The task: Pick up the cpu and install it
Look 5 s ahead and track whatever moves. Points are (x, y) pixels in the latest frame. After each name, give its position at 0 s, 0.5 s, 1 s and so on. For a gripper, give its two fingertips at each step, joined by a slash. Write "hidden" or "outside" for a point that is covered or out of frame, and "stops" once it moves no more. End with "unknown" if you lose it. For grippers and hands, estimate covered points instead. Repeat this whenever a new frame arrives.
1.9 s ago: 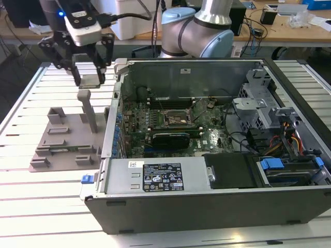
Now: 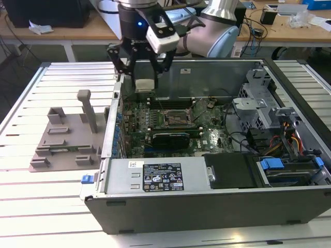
silver square CPU chip: (145, 86) (157, 89) (166, 92) (171, 94) (175, 96) (177, 98) stops
black two-finger gripper: (134, 88)/(156, 87) (147, 91)/(168, 91) (156, 94)/(177, 93) (161, 96)/(182, 96) (165, 99)/(185, 98) (168, 101)/(187, 100) (170, 102)/(189, 102) stops

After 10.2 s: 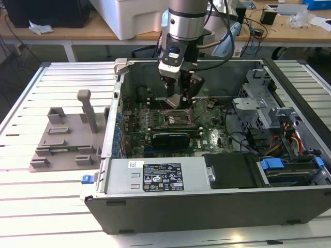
black two-finger gripper: (170, 98)/(183, 107) (171, 97)/(182, 107) (171, 97)/(182, 107) (172, 97)/(181, 107) (172, 96)/(181, 107) (173, 96)/(180, 107) (174, 96)/(179, 107) (175, 95)/(178, 106) stops

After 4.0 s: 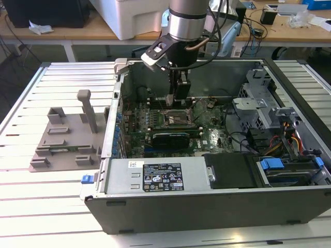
silver square CPU chip: (175, 100) (175, 101) (176, 102) (176, 103) (176, 103) (176, 107) (176, 110) (176, 113) (177, 114) stops
black two-finger gripper: (176, 95)/(177, 106) (176, 96)/(178, 107) (177, 97)/(178, 108) (177, 98)/(179, 109) (178, 99)/(179, 110) (178, 102)/(179, 113) (178, 105)/(179, 116) (178, 109)/(179, 119) (178, 110)/(179, 120) stops

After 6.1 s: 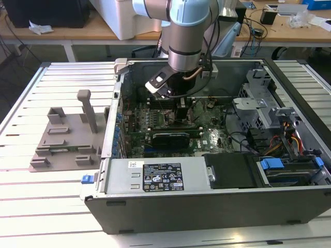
black two-finger gripper: (178, 112)/(178, 123) (178, 111)/(178, 121) (178, 111)/(178, 119) (177, 110)/(177, 117) (177, 111)/(177, 116) (177, 113)/(177, 116) (176, 114)/(176, 117) (176, 115)/(176, 117) (179, 114)/(179, 117) (181, 112)/(181, 114) (181, 106)/(181, 108)

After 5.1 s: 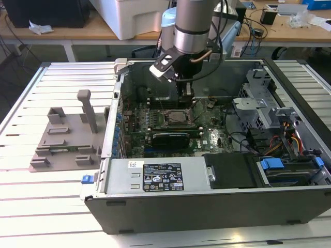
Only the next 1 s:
black two-finger gripper: (182, 104)/(182, 107) (182, 97)/(182, 99) (183, 89)/(183, 92)

